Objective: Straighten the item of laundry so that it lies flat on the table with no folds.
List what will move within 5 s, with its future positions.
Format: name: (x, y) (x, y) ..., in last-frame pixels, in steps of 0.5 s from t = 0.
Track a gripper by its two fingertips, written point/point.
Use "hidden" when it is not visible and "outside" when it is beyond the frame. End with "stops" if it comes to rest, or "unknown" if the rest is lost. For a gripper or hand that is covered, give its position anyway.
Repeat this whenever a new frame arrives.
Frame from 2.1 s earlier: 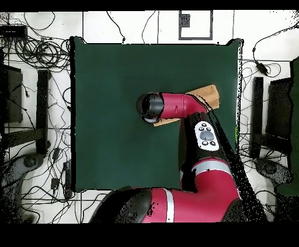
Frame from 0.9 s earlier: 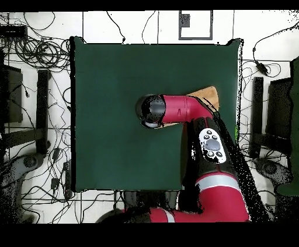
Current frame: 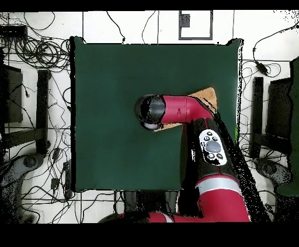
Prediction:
tan towel: (183, 109) (181, 112) (180, 113) (180, 114) (179, 116) (176, 120) stops
gripper: (155, 116)/(155, 116) (154, 120)/(154, 120) (154, 121)/(154, 121) (154, 121)/(154, 121) (153, 124)/(153, 124) (152, 131)/(152, 131) (153, 132)/(153, 132) (154, 131)/(154, 131) (154, 132)/(154, 132) (155, 128)/(155, 128) (157, 125)/(157, 125)

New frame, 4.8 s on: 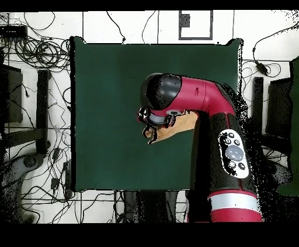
tan towel: (176, 121) (176, 120) (174, 120) (170, 122) (167, 125) (164, 125) (163, 124) (163, 126) (164, 127) (164, 125) (164, 123)
gripper: (156, 126)/(156, 126) (156, 125)/(156, 125) (158, 122)/(158, 122) (160, 122)/(160, 122) (165, 127)/(165, 127) (167, 125)/(167, 125) (168, 125)/(168, 125) (169, 127)/(169, 127) (175, 128)/(175, 128) (174, 125)/(174, 125) (176, 123)/(176, 123)

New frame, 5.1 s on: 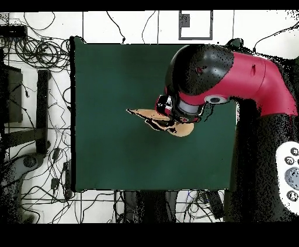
tan towel: (164, 123) (163, 118) (163, 115) (159, 108) (153, 103) (148, 102) (147, 106) (149, 107) (151, 105) (153, 104) (154, 103)
gripper: (176, 121)/(176, 121) (177, 118)/(177, 118) (177, 115)/(177, 115) (173, 109)/(173, 109) (165, 101)/(165, 101) (155, 101)/(155, 101) (150, 112)/(150, 112) (147, 121)/(147, 121) (147, 127)/(147, 127) (154, 116)/(154, 116) (163, 115)/(163, 115)

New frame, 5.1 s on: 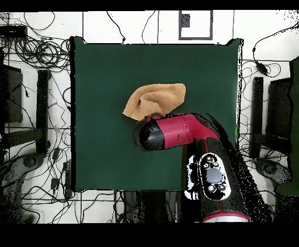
tan towel: (154, 103) (153, 103) (151, 104) (144, 110) (131, 118) (134, 118) (136, 118) (136, 119) (136, 119) (135, 119) (133, 120)
gripper: (164, 116)/(164, 116) (164, 118)/(164, 118) (152, 123)/(152, 123) (119, 127)/(119, 127) (101, 131)/(101, 131) (109, 131)/(109, 131) (131, 131)/(131, 131) (133, 130)/(133, 130) (132, 130)/(132, 130) (123, 129)/(123, 129) (113, 130)/(113, 130)

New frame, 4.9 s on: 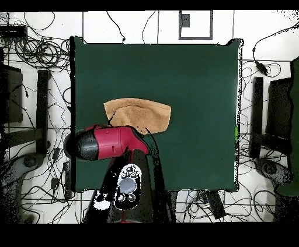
tan towel: (134, 120) (131, 120) (128, 121) (128, 121) (128, 121) (128, 121) (128, 121) (125, 121) (123, 121) stops
gripper: (116, 129)/(116, 129) (106, 131)/(106, 131) (98, 129)/(98, 129) (104, 128)/(104, 128) (110, 128)/(110, 128) (111, 128)/(111, 128) (109, 132)/(109, 132) (96, 131)/(96, 131) (93, 127)/(93, 127) (100, 128)/(100, 128) (102, 127)/(102, 127)

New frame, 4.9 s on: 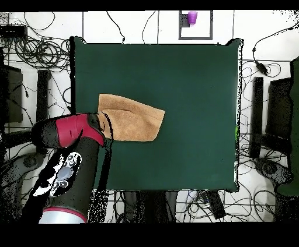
gripper: (102, 127)/(102, 127) (99, 126)/(107, 128) (102, 125)/(110, 128) (101, 125)/(110, 127) (102, 118)/(111, 122) (101, 95)/(111, 101) (102, 74)/(113, 81) (127, 68)/(138, 77) (151, 72)/(161, 80) (162, 81)/(172, 88) (169, 87)/(178, 93)

